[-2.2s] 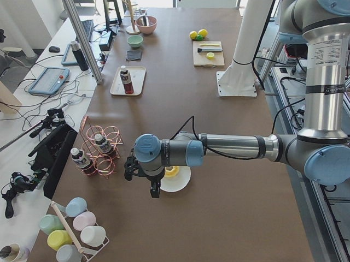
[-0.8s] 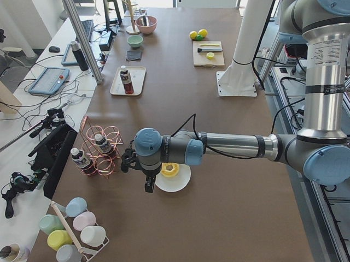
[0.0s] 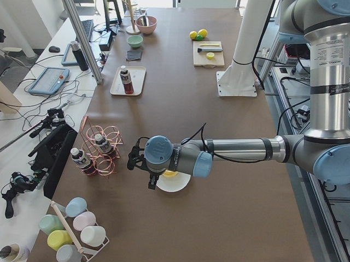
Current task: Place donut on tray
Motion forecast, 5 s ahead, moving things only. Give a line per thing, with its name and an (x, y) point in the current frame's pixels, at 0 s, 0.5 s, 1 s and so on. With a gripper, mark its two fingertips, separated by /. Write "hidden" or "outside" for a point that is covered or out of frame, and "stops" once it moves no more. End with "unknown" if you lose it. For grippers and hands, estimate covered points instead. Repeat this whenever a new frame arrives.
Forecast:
white round plate: (172, 176) (172, 174) (172, 172) (172, 172) (172, 172) (174, 167) (173, 144) (171, 114) (171, 92) (173, 75) (175, 59)
yellow glazed donut: (170, 169) (169, 168) (169, 167) (169, 168) (169, 168) (172, 163) hidden hidden hidden hidden (175, 53)
robot's left gripper: (153, 183)/(158, 163) (152, 191)/(157, 172) (157, 206)/(162, 189) (164, 203)/(168, 187) (167, 199)/(169, 192) (171, 190)/(171, 189) (165, 165)/(165, 165) (166, 133)/(166, 132) (168, 95)/(168, 95) (176, 72)/(176, 72) (180, 64)/(180, 64)
robot's right gripper: (179, 4)/(180, 0) (178, 4)/(178, 0) (177, 7)/(177, 3) (177, 8)/(177, 4) (177, 8)/(177, 4) (177, 7)/(177, 4) (176, 8)/(176, 5) (172, 16)/(174, 12) (173, 23)/(175, 21) (177, 35)/(179, 32) (182, 41)/(183, 39)

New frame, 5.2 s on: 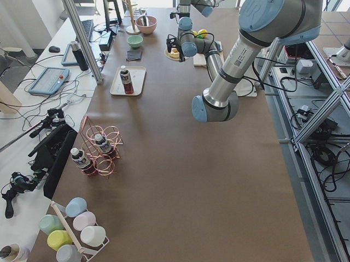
white round plate: (176, 54) (177, 52) (177, 51) (176, 52) (175, 52) (170, 55) (149, 59) (137, 66) (130, 73) (127, 77) (127, 77)
yellow glazed donut: (175, 53) (175, 52) (176, 51) (174, 51) (172, 52) (166, 55) (145, 60) (133, 67) (125, 74) (122, 77) (122, 77)
robot's left gripper: (180, 63)/(180, 62) (181, 62)/(181, 62) (182, 61)/(181, 61) (182, 61)/(181, 61) (181, 63)/(181, 62) (172, 72)/(173, 61) (163, 81)/(165, 68) (162, 86)/(165, 72) (163, 88)/(166, 74) (163, 89)/(165, 75) (162, 96)/(166, 83)
robot's right gripper: (182, 42)/(184, 40) (184, 45)/(185, 43) (184, 46)/(185, 45) (184, 46)/(184, 46) (182, 45)/(183, 45) (179, 46)/(180, 46) (160, 52)/(160, 51) (141, 64)/(142, 64) (136, 70)/(136, 70) (135, 67)/(141, 65) (143, 50)/(149, 48)

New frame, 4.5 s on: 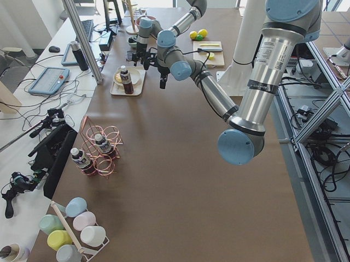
robot's left gripper: (163, 89)/(165, 75) (162, 96)/(166, 83) (150, 120)/(157, 107) (134, 158)/(143, 143) (140, 188)/(148, 170) (142, 191)/(148, 172) (144, 191)/(150, 171) stops
robot's right gripper: (135, 67)/(141, 65) (143, 50)/(149, 48) (158, 28)/(161, 25) (167, 11)/(168, 7) (170, 1)/outside outside stops

